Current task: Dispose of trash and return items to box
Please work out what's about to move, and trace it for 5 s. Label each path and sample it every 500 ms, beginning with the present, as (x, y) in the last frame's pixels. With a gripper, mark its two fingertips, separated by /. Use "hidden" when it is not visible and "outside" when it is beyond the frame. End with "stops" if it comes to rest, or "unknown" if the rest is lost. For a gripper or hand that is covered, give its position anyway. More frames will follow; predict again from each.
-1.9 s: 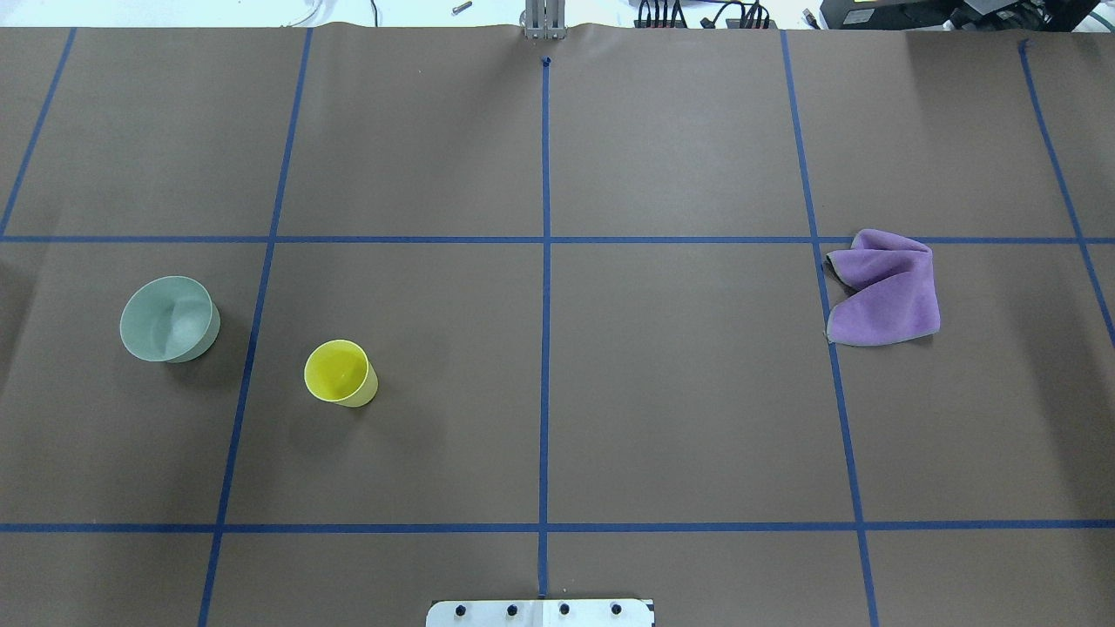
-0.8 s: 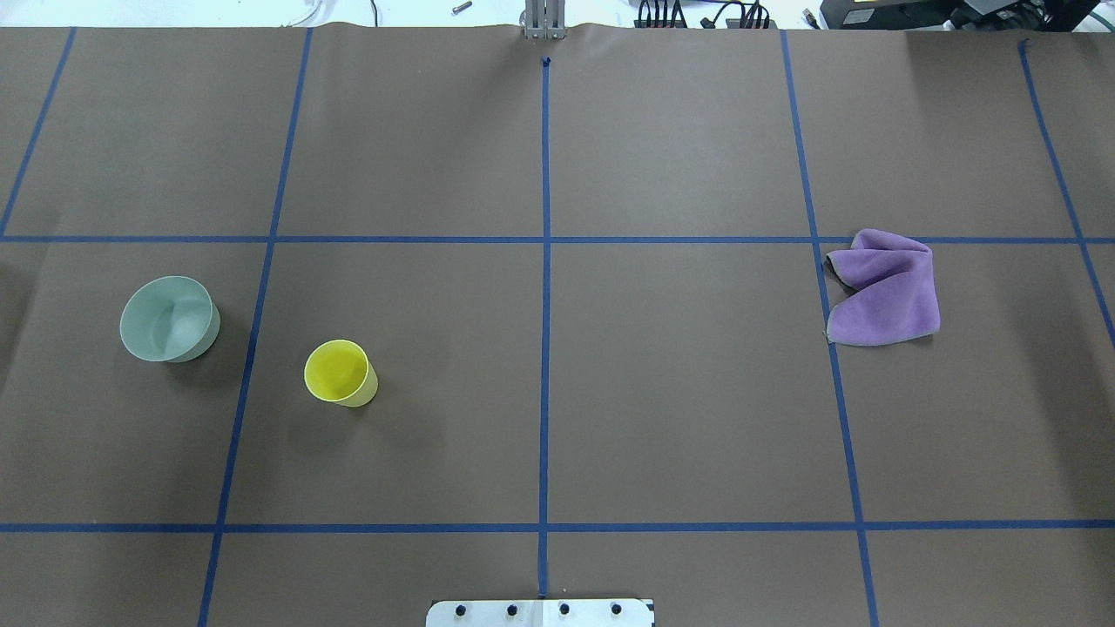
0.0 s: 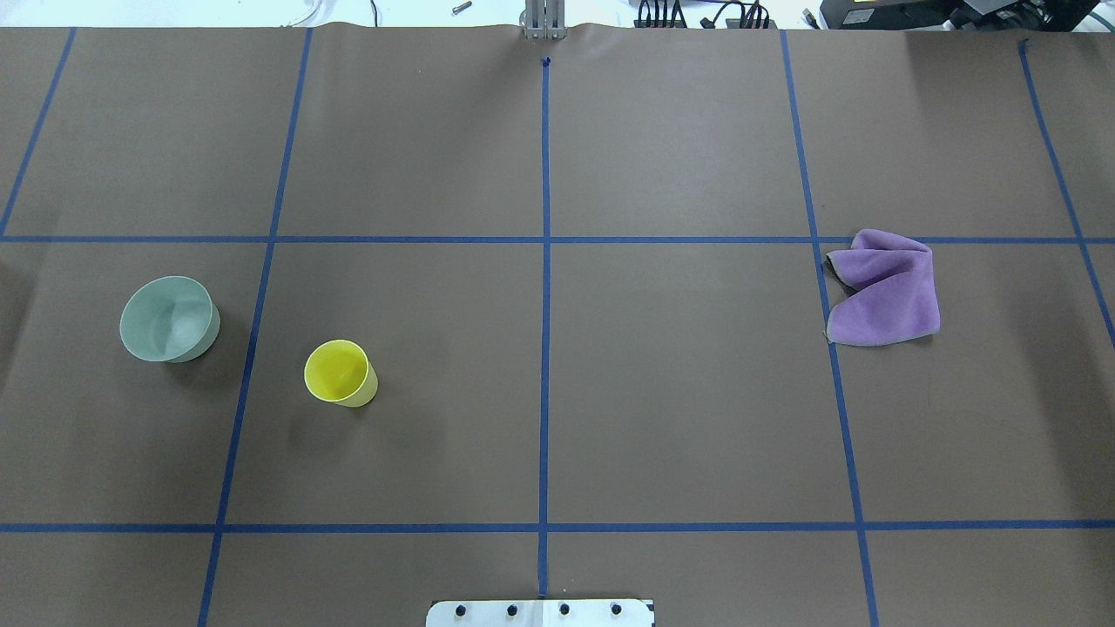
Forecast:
pale green bowl: (169, 319) (169, 319) (169, 319) (169, 319) (145, 306) (111, 287) (50, 257) hidden hidden hidden hidden
robot's left gripper: outside outside/(44, 254) (109, 292)/(184, 289) (177, 302)/(242, 297) (204, 307)/(234, 305) (205, 298)/(207, 298) (76, 247)/(79, 247) outside outside outside outside

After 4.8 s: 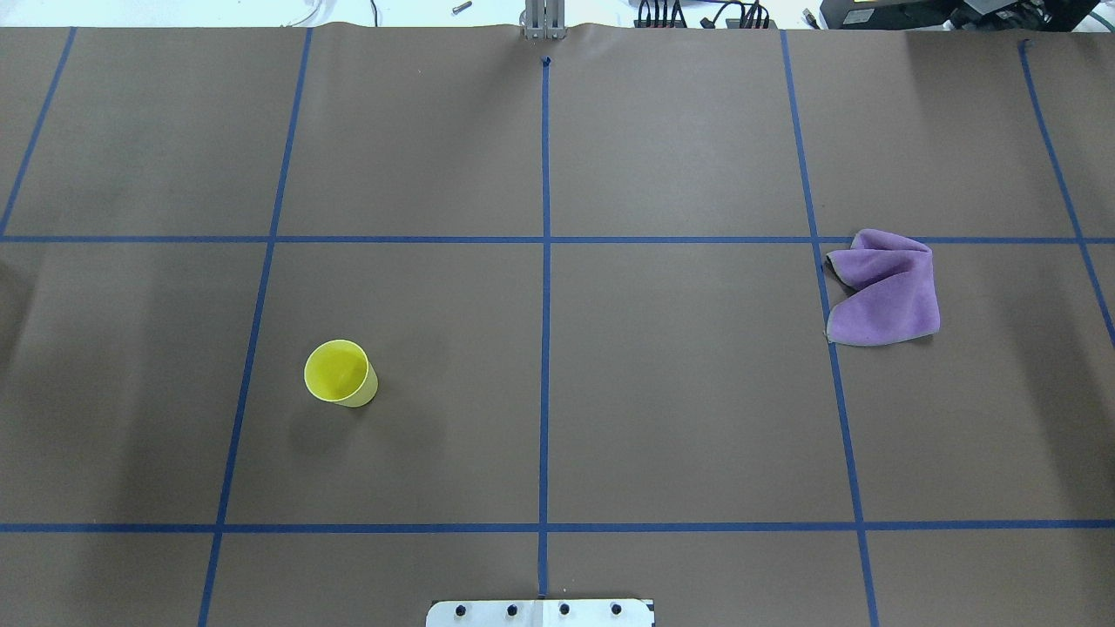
yellow cup: (340, 373) (340, 373) (340, 373) (340, 373) (340, 373) (340, 373) (340, 373) (340, 373) (332, 365) (306, 341) (190, 299)
robot's left gripper: outside outside outside outside (65, 271)/(126, 267) (268, 351)/(323, 348) (322, 363)/(374, 362) (339, 371)/(385, 371) (361, 373)/(374, 373) (351, 344)/(353, 344) (218, 295)/(219, 295)
robot's right gripper: outside outside outside outside outside outside outside outside outside outside (1096, 272)/outside

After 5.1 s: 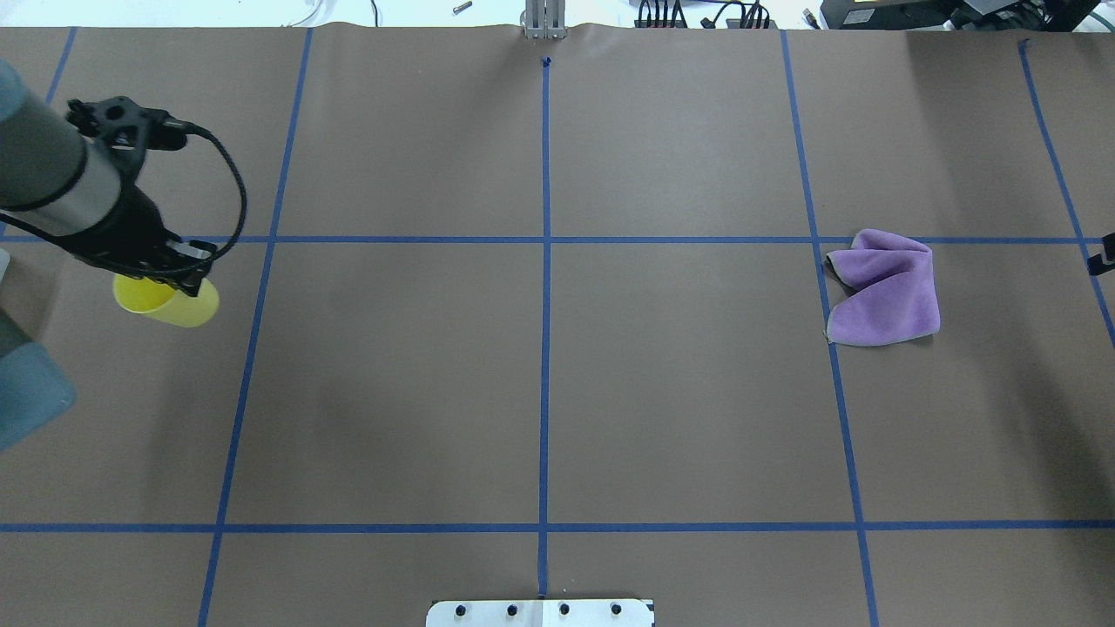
yellow cup: (164, 291) (65, 260) (2, 240) hidden hidden hidden hidden hidden hidden hidden hidden
purple cloth: (885, 289) (885, 289) (885, 289) (884, 289) (887, 273) (925, 248) (1017, 250) (1103, 255) hidden hidden hidden
robot's left gripper: (187, 287)/(189, 288) (16, 245)/(18, 246) outside outside outside outside outside outside outside outside outside
robot's right gripper: (1076, 273)/outside (965, 286)/(1027, 297) (893, 280)/(953, 289) (878, 277)/(917, 283) (899, 261)/(901, 261) (946, 227)/(948, 227) (1076, 227)/(1078, 227) outside outside outside outside

